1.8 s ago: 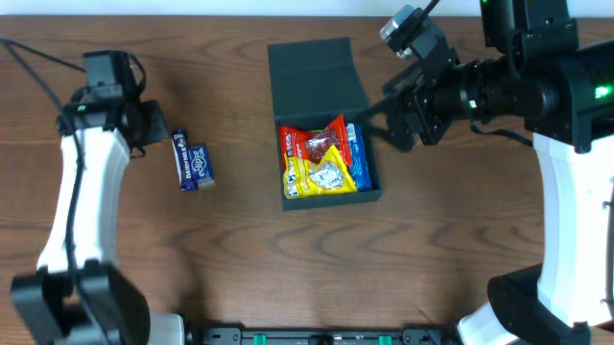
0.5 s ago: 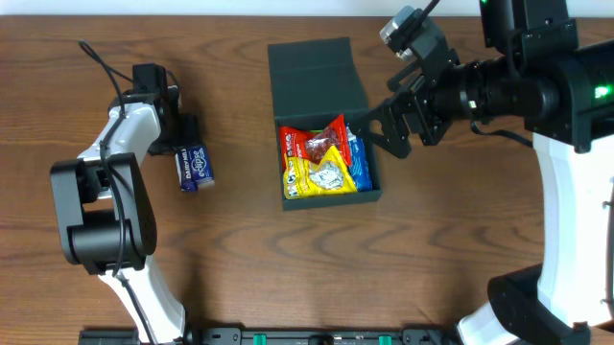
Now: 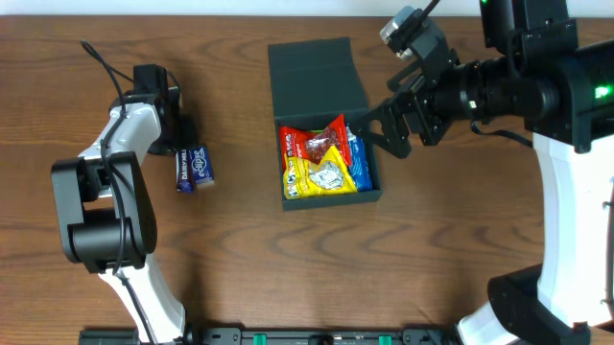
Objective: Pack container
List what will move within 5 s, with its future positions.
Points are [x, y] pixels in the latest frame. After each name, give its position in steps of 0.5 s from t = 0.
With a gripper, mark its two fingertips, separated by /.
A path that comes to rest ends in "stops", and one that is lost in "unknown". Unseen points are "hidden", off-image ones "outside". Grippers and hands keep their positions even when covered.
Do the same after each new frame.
Dairy Milk chocolate bar: [183, 161] [182, 163] [186, 135] [258, 129] [299, 139] [341, 149] [366, 155] stops
left gripper: [189, 149]/[174, 151] [186, 151]/[178, 152] [190, 120]/[180, 121] [262, 112]/[250, 114] [304, 127]/[292, 127] [346, 142]/[334, 141] [376, 151]/[358, 149] [328, 122]/[302, 119] [236, 121]/[206, 122] [218, 161]/[187, 165] [217, 167]/[191, 172]
right gripper: [353, 130]/[349, 124] [356, 129]/[353, 124] [374, 131]/[370, 124] [410, 160]/[410, 153] [414, 167]/[414, 160] [418, 175]/[419, 168] [421, 179]/[422, 172] stops

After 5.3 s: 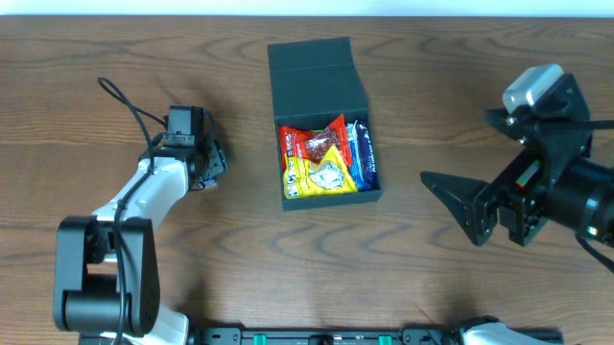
blue Eclipse mint pack: [204, 169] hidden hidden hidden hidden hidden hidden [353, 159] stops
left gripper: [216, 171]/[194, 176] [218, 164]/[197, 170] [220, 158]/[200, 163] [223, 151]/[202, 156] [279, 157]/[259, 159] [336, 163]/[315, 163] [321, 148]/[304, 148] [258, 120]/[247, 122] [240, 105]/[232, 108] [250, 97]/[244, 101] [258, 84]/[253, 90]
right gripper: [421, 179]/[422, 172] [426, 174]/[428, 167] [431, 168]/[433, 162] [436, 163]/[438, 156] [439, 162]/[441, 155] [441, 161]/[443, 155] [426, 156]/[428, 149] [400, 146]/[400, 139] [395, 127]/[395, 120] [399, 103]/[399, 96] [382, 92]/[382, 86]

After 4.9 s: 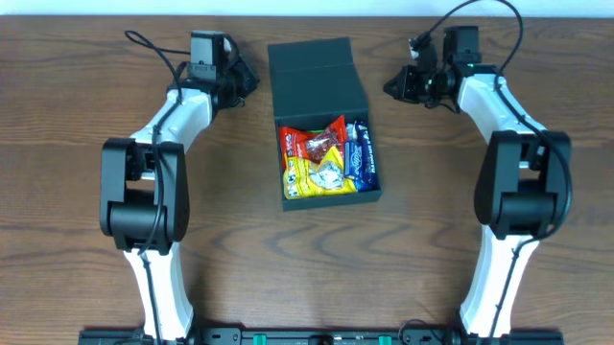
dark green box with hinged lid: [323, 125] [323, 125] [324, 124] [325, 118] [325, 109] [325, 111] [325, 140] [325, 158] [325, 158] [322, 158] [316, 158]
left gripper: [257, 82]/[252, 88] [259, 90]/[254, 96] [265, 89]/[261, 95] [272, 78]/[269, 84] [272, 58]/[269, 65] [266, 54]/[265, 61] [267, 73]/[265, 84] [269, 92]/[267, 98] [255, 112]/[252, 117] [240, 121]/[238, 126] [236, 121]/[234, 126]
right gripper: [385, 91]/[385, 85] [373, 97]/[372, 91] [368, 97]/[367, 90] [370, 88]/[369, 81] [376, 76]/[377, 67] [382, 80]/[384, 66] [390, 85]/[387, 73] [402, 87]/[400, 81] [400, 121]/[399, 115] [380, 170]/[378, 164] [368, 182]/[366, 176]

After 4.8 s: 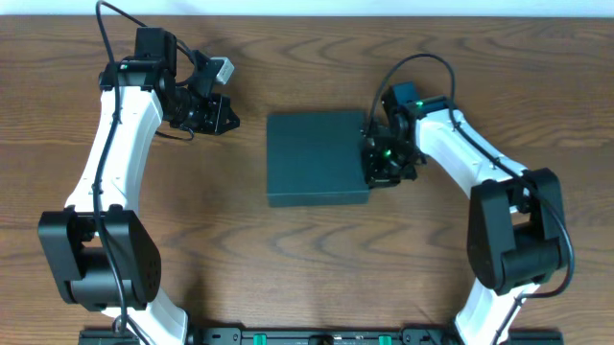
left gripper: [240, 121]/[238, 126] [231, 122]/[229, 127] [234, 176]/[231, 182] [248, 218]/[245, 224] [228, 217]/[220, 227] [218, 217]/[195, 225] [217, 217]/[181, 222] [224, 218]/[183, 221] stops
right gripper: [369, 184]/[366, 177] [366, 180]/[365, 173] [388, 214]/[386, 206] [369, 256]/[370, 250] [369, 251]/[371, 245] [368, 250]/[371, 244] [368, 250]/[371, 244] [368, 250]/[371, 244] [387, 242]/[402, 244] [419, 230]/[452, 244] [412, 230]/[452, 244]

